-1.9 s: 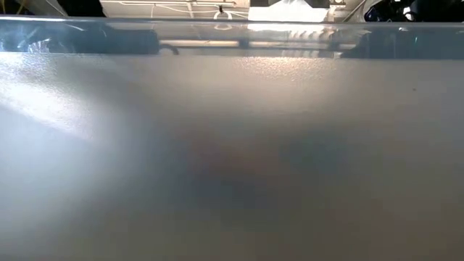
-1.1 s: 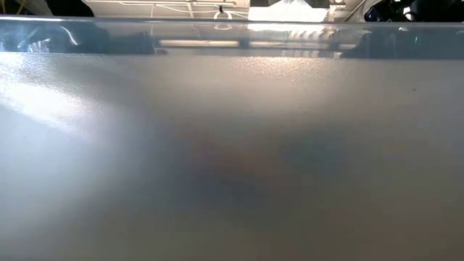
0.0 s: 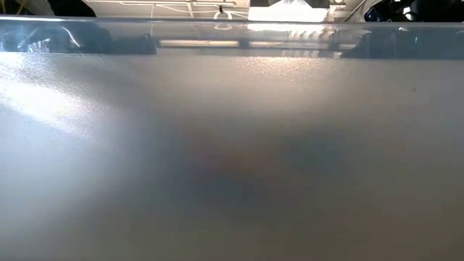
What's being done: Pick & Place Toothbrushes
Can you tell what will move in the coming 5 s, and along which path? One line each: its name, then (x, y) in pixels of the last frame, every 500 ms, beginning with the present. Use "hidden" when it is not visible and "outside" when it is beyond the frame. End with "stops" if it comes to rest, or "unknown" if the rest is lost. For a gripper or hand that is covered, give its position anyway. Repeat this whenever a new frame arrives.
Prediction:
packaged toothbrush: hidden hidden hidden hidden hidden (193, 41) (225, 33) (241, 28) hidden hidden hidden

